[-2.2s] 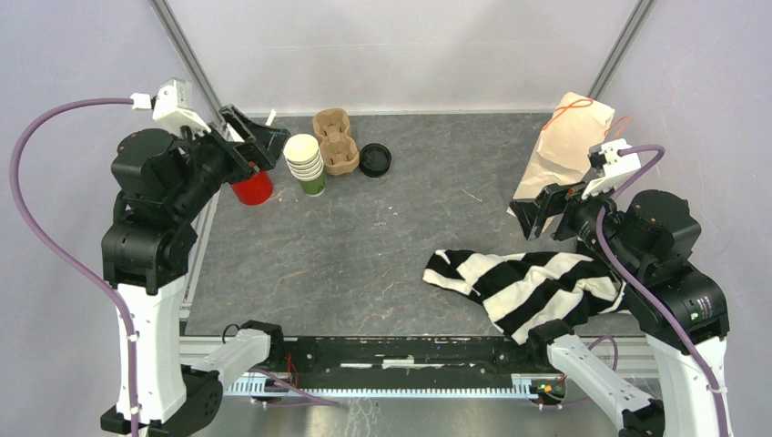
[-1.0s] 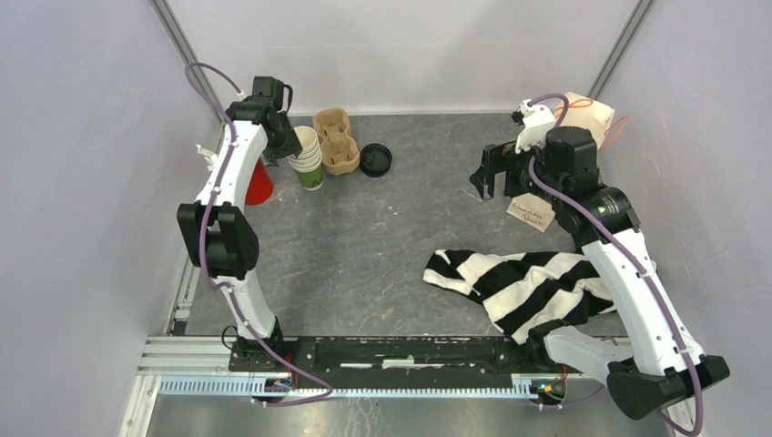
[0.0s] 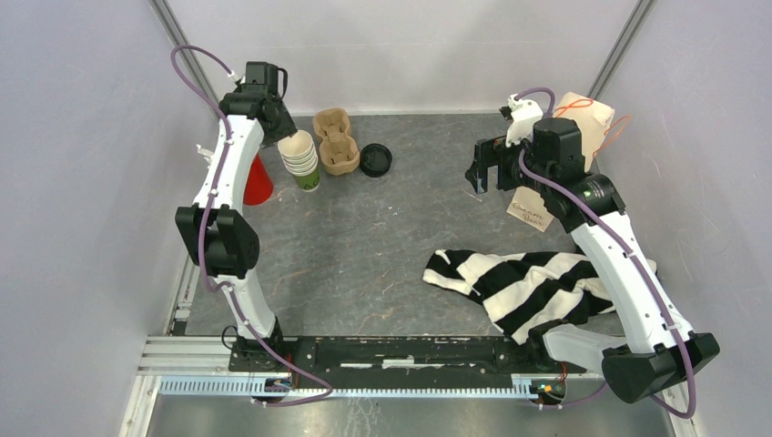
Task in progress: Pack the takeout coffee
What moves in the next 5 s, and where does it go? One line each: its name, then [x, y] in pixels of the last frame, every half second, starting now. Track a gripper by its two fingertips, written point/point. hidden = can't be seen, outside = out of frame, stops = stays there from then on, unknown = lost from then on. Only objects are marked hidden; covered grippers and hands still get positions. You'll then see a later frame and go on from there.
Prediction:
green paper cup: [298, 152] [298, 152] [299, 152] [300, 153] [300, 154] [296, 156] [296, 156] [301, 154] [315, 152] [362, 209] [407, 284]
stack of paper cups: [300, 163] [301, 163] [302, 163] [303, 164] [303, 165] [296, 168] [299, 174] [312, 183] [318, 188] stops
robot's left gripper: [273, 143]/[288, 135] [274, 146]/[284, 141] [277, 151]/[283, 148] [281, 151]/[281, 151] [280, 152]/[280, 152] [276, 150]/[276, 150] [285, 161]/[285, 161] [289, 170]/[289, 170] [268, 139]/[268, 139] [370, 241]/[370, 241] [396, 275]/[396, 275]
robot's right gripper: [467, 173]/[502, 162] [465, 172]/[500, 161] [464, 172]/[498, 162] [462, 170]/[496, 160] [460, 169]/[493, 158] [457, 168]/[490, 159] [451, 176]/[481, 167] [418, 183]/[440, 184] [416, 190]/[439, 186] [458, 228]/[486, 215] [473, 249]/[503, 236]

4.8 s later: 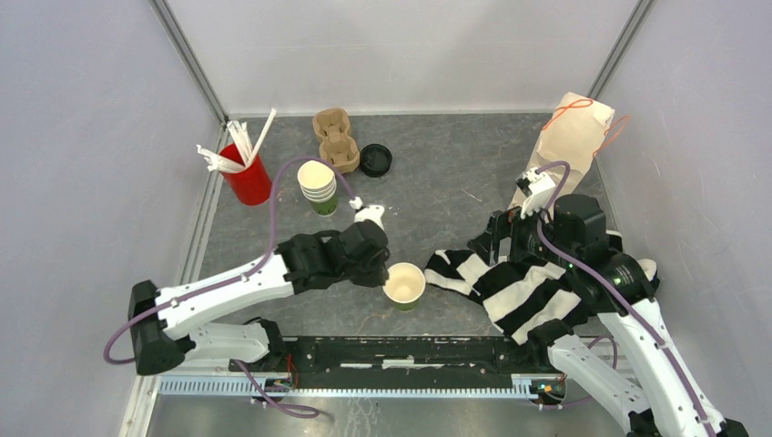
robot's left gripper: [386, 273]/[386, 273] [394, 273]/[394, 273] [374, 269]/[397, 270] [363, 170]/[391, 166] [373, 148]/[388, 146] [383, 153]/[392, 151] [387, 159]/[395, 158] [389, 162]/[394, 162] [390, 162]/[390, 162] stops
robot's right gripper: [467, 241]/[497, 228] [474, 251]/[504, 238] [470, 251]/[500, 239] [460, 221]/[491, 210] [458, 190]/[492, 179] [463, 190]/[496, 178] stops

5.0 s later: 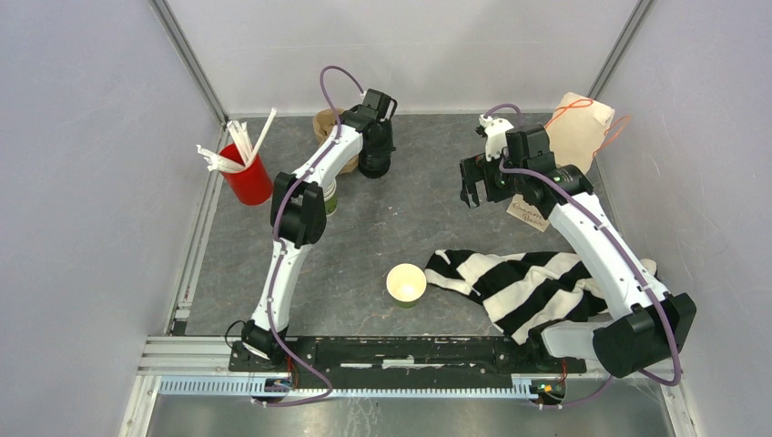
black cup lid: [375, 158] [383, 161] [399, 161] [399, 161] [399, 161] [404, 157] [418, 97] [428, 68] [439, 80] stops
robot's left gripper: [390, 156]/[390, 156] [392, 141]/[392, 141] [393, 127]/[405, 124] [373, 154]/[392, 151] [378, 151]/[389, 149] [385, 156]/[385, 156] [403, 134]/[403, 134] [423, 72]/[423, 72] [441, 93]/[441, 93] stops
robot's right gripper: [462, 195]/[494, 183] [462, 196]/[494, 183] [457, 192]/[488, 182] [467, 196]/[500, 185] [469, 197]/[502, 186] [470, 197]/[503, 186] [465, 190]/[498, 181] [451, 100]/[468, 99] [442, 80]/[450, 81] [438, 85]/[449, 84] [437, 88]/[449, 87]

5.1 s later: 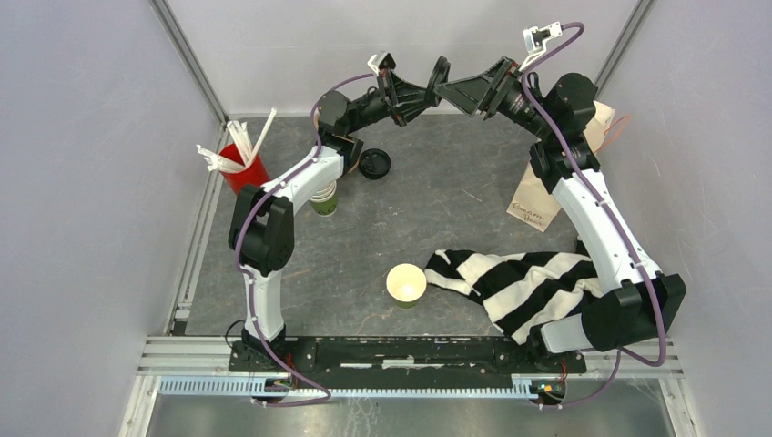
black cup lid: [439, 80] [440, 80] [440, 81] [439, 88] [445, 108] [453, 180] [427, 247] [403, 278] stops
robot's left gripper: [441, 94]/[441, 94] [440, 95]/[440, 95] [440, 95]/[440, 95] [440, 100]/[439, 97] [433, 129]/[426, 103] [376, 191]/[393, 171] [359, 236]/[379, 217] [317, 233]/[343, 215] [308, 236]/[335, 219] stops
robot's right gripper: [437, 87]/[449, 85] [437, 88]/[448, 86] [437, 88]/[447, 85] [437, 92]/[446, 90] [443, 106]/[454, 103] [457, 201]/[474, 195] [415, 266]/[435, 253] [393, 290]/[412, 263] stops

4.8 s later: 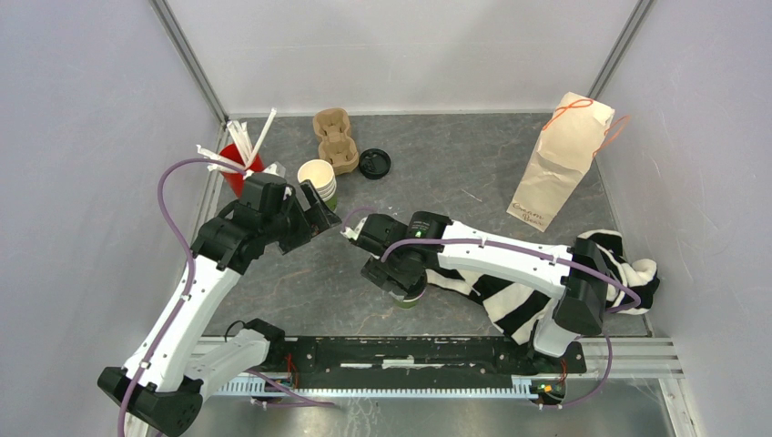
robot's left gripper: [310, 236]/[338, 220] [310, 236]/[338, 221] [311, 236]/[339, 221] [351, 268]/[372, 255] [372, 295]/[383, 288] [377, 292]/[385, 286] [377, 293]/[387, 286] [382, 290]/[386, 288] [385, 293]/[388, 291] [367, 282]/[388, 275] [384, 283]/[399, 278]
robot's right gripper: [399, 291]/[417, 263] [399, 292]/[417, 264] [393, 293]/[414, 262] [415, 273]/[439, 255] [408, 272]/[423, 263] [407, 272]/[418, 266] [409, 274]/[418, 269] [410, 274]/[418, 269] [415, 282]/[425, 277] [411, 277]/[425, 268] [418, 278]/[426, 273]

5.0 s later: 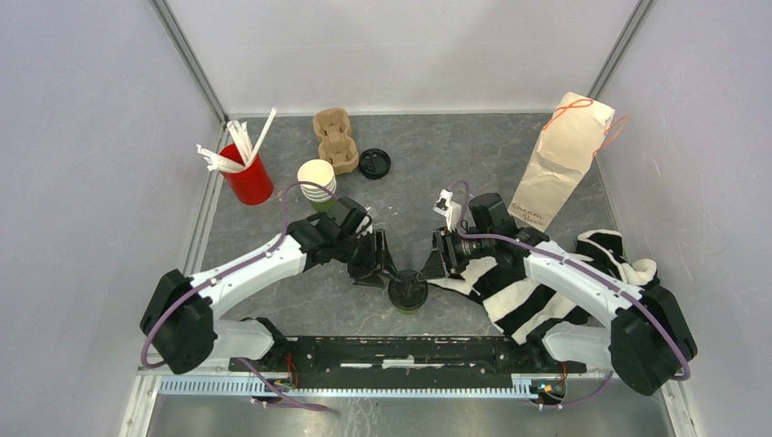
robot's left gripper: [385, 284]/[400, 279] [393, 270]/[408, 267] [367, 269]/[393, 264] [372, 275]/[381, 270] [375, 280]/[384, 276] [376, 282]/[384, 277] [378, 282]/[383, 279] [376, 282]/[384, 278] [372, 274]/[391, 267] [389, 267]/[400, 263] [376, 260]/[402, 256]

